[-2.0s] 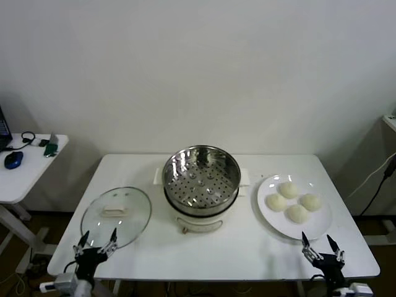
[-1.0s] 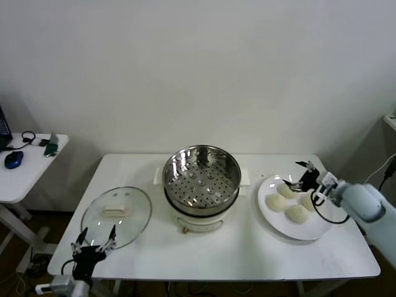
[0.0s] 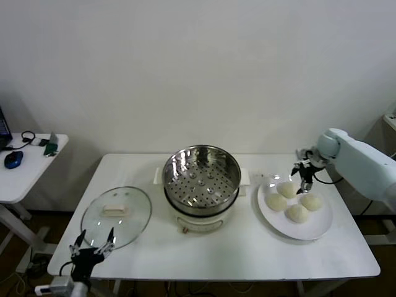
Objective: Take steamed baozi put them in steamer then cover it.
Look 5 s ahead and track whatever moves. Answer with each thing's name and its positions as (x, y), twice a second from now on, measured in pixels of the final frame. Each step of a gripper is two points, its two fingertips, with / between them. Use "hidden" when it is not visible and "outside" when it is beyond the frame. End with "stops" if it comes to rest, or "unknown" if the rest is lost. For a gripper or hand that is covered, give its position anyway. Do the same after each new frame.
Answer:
white baozi: (288, 190) (288, 190) (286, 185) (274, 159) (228, 136) (207, 159) (201, 165) (199, 167) stops
robot's right gripper: (295, 180)/(299, 198) (291, 184)/(296, 202) (290, 183)/(294, 198) (268, 137)/(276, 151) (213, 143)/(229, 153) (197, 163)/(214, 169) (192, 167)/(211, 174) (215, 139)/(233, 152) (274, 159)/(281, 180) (279, 187)/(283, 207) (279, 195)/(282, 212)

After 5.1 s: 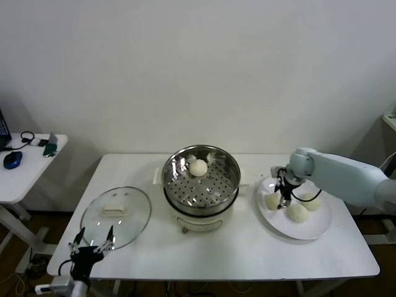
white baozi: (274, 201) (276, 187) (246, 145) (200, 154) (184, 173) (182, 181) stops
white baozi: (297, 213) (297, 213) (297, 213) (297, 213) (297, 213) (297, 213) (297, 213) (297, 213) (297, 213) (296, 213) (289, 210)
robot's left gripper: (84, 225)/(112, 223) (84, 224)/(112, 222) (88, 221)/(115, 220) (90, 222)/(117, 220) (88, 222)/(116, 220) (89, 222)/(116, 221) (90, 221)/(118, 220) (91, 217)/(119, 216) (92, 221)/(119, 220) stops
robot's right gripper: (278, 196)/(281, 210) (279, 185)/(281, 198) (246, 133)/(249, 148) (196, 152)/(200, 167) (185, 170)/(189, 183) (183, 172)/(190, 190) (211, 154)/(221, 174) (284, 171)/(294, 192) (299, 194)/(308, 215) (299, 207)/(306, 227) (297, 206)/(302, 223)

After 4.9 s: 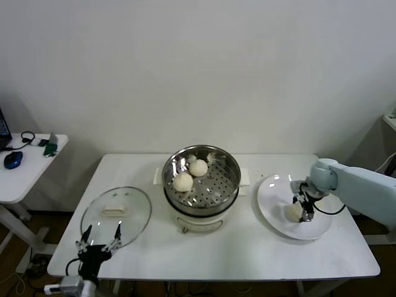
white baozi: (296, 212) (263, 203) (231, 194) (204, 187) (200, 194) stops
robot's left gripper: (91, 222)/(119, 221) (91, 221)/(119, 220) (88, 218)/(116, 217) (83, 217)/(112, 216) (84, 217)/(113, 215) (85, 218)/(114, 216) (84, 216)/(113, 214) (83, 215)/(112, 214) (83, 217)/(112, 216) stops
robot's right gripper: (297, 207)/(303, 224) (285, 181)/(293, 197) (220, 152)/(237, 163) (197, 192)/(216, 197) (193, 198)/(211, 202) (191, 196)/(215, 201) (218, 153)/(239, 165) (286, 148)/(298, 167) (309, 179)/(319, 199) (312, 192)/(320, 211) (312, 198)/(317, 213)

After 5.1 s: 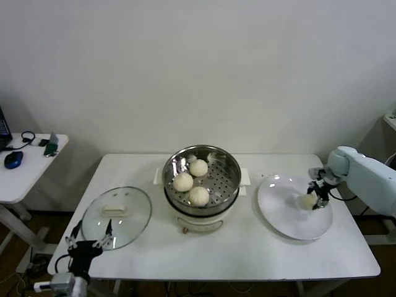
white baozi: (310, 201) (297, 163) (243, 144) (221, 169) (220, 178) stops
robot's left gripper: (81, 218)/(110, 216) (81, 214)/(110, 213) (81, 212)/(110, 211) (79, 212)/(109, 210) (79, 211)/(108, 210) (80, 208)/(110, 207) (75, 203)/(105, 201) (77, 194)/(107, 194) (74, 189)/(105, 193) (78, 194)/(102, 204) (98, 201)/(110, 214)
robot's right gripper: (312, 197)/(317, 212) (294, 158)/(299, 173) (236, 140)/(242, 157) (222, 167)/(229, 183) (219, 173)/(226, 190) (218, 162)/(225, 183) (220, 111)/(211, 132) (274, 112)/(254, 124) (311, 174)/(289, 178) (315, 214)/(291, 215) (311, 226)/(286, 227)

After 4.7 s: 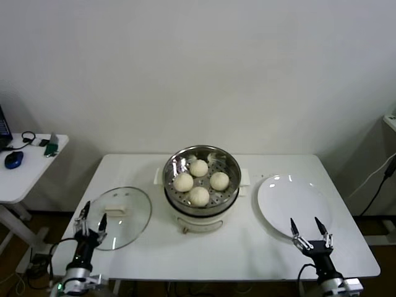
glass lid with white handle: (116, 218) (116, 218) (116, 218) (116, 218) (115, 218) (106, 202) (127, 182) (161, 167) (198, 170) (200, 172) (201, 175)
robot's left gripper: (89, 198)/(106, 210) (103, 200)/(112, 213) (106, 194)/(113, 207) (108, 195)/(112, 205) (110, 199)/(111, 201) (102, 185)/(102, 186) (100, 153)/(101, 155) (149, 143)/(150, 145) (193, 145)/(194, 147) (202, 150)/(202, 152) (196, 151)/(196, 153)
robot's right gripper: (313, 219)/(289, 220) (311, 229)/(286, 229) (312, 230)/(286, 230) (309, 230)/(283, 230) (309, 229)/(283, 230) (310, 230)/(284, 230) (309, 229)/(282, 230) (306, 226)/(280, 227) (309, 226)/(283, 227) (313, 228)/(287, 228) (312, 231)/(286, 231)

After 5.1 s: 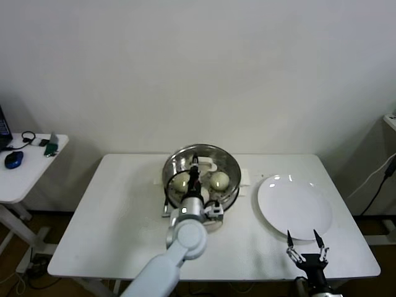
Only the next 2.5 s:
robot's left gripper: (196, 152)/(196, 153) (196, 153)/(196, 154) (196, 154)/(196, 157) (196, 150)/(199, 165) (183, 145)/(196, 165) (126, 149)/(153, 160)
robot's right gripper: (312, 231)/(286, 232) (312, 232)/(285, 232) (311, 232)/(285, 232) (308, 230)/(282, 232) (307, 226)/(281, 227) (308, 221)/(282, 221)

